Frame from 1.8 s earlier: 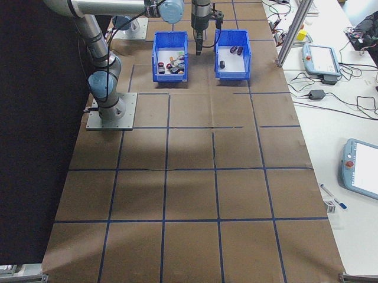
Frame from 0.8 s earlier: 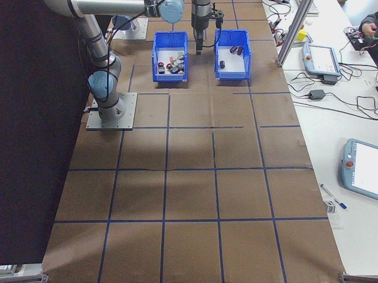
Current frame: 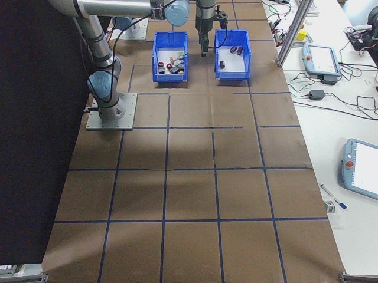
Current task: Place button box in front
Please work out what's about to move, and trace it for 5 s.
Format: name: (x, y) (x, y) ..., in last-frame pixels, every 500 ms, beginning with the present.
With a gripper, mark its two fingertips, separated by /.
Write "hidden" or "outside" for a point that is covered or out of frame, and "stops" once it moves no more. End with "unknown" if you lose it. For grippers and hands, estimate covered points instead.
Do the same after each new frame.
blue bin of push buttons: (170, 57) (170, 57) (170, 57) (170, 57) (170, 57) (170, 57) (170, 57) (170, 57) (173, 53) (178, 49) (194, 47)
blue bin of dark capacitors: (232, 54) (232, 54) (232, 54) (232, 54) (232, 54) (232, 54) (232, 54) (232, 54) (237, 55) (245, 56) (244, 68)
right gripper: (203, 57)/(206, 52) (210, 50)/(221, 49) (218, 44)/(235, 46) (220, 34)/(238, 36) (217, 35)/(235, 36) (214, 41)/(230, 42) (210, 47)/(225, 47) (214, 46)/(221, 46) (220, 45)/(223, 45) (227, 45)/(230, 45) (224, 57)/(228, 57)
left gripper: outside outside outside (162, 26)/(164, 22) (158, 32)/(163, 29) (153, 40)/(163, 39) (148, 48)/(162, 48) (152, 48)/(158, 48) (156, 45)/(159, 45) (160, 40)/(164, 40) (176, 38)/(179, 38)

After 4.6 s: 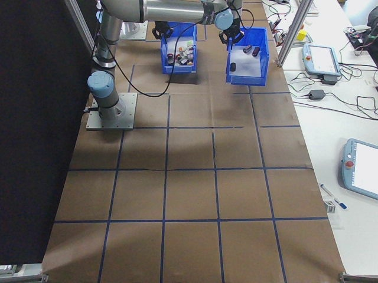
blue bin of push buttons: (179, 47) (199, 47) (219, 46) (239, 45) (238, 53) (236, 57) stops
blue bin of dark capacitors: (247, 57) (243, 73) (238, 89) (233, 105) (230, 106) (226, 105) (221, 102) (213, 99) (205, 94) (198, 86) (191, 78)
right gripper: (229, 45)/(232, 45) (223, 61)/(226, 61) (217, 77)/(220, 77) (211, 94)/(214, 94) (209, 94)/(212, 94) (205, 92)/(208, 92) (200, 90)/(203, 90) (192, 87)/(196, 87) (185, 83)/(189, 83) (179, 75)/(182, 75) (173, 66)/(176, 66)
left gripper: (161, 39)/(165, 39) (181, 37)/(184, 37) (201, 36)/(204, 36) (220, 34)/(224, 34) (220, 43)/(223, 43) (219, 48)/(223, 48) (218, 50)/(222, 50) (215, 48)/(223, 48) (213, 45)/(225, 45) outside outside

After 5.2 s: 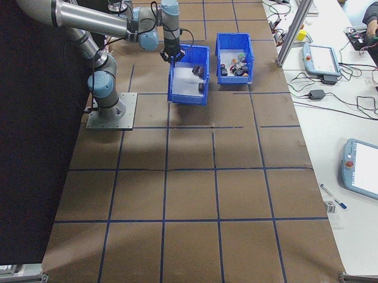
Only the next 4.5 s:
blue bin of dark capacitors: (189, 75) (187, 71) (185, 68) (183, 64) stops
right gripper: (171, 63)/(174, 63) (169, 60)/(173, 60) (168, 57)/(171, 57) (166, 54)/(169, 54) (165, 47)/(175, 48) (165, 43)/(181, 43) (181, 54)/(185, 50) (194, 63)/(190, 55) (197, 61)/(196, 55) (201, 60)/(202, 54)

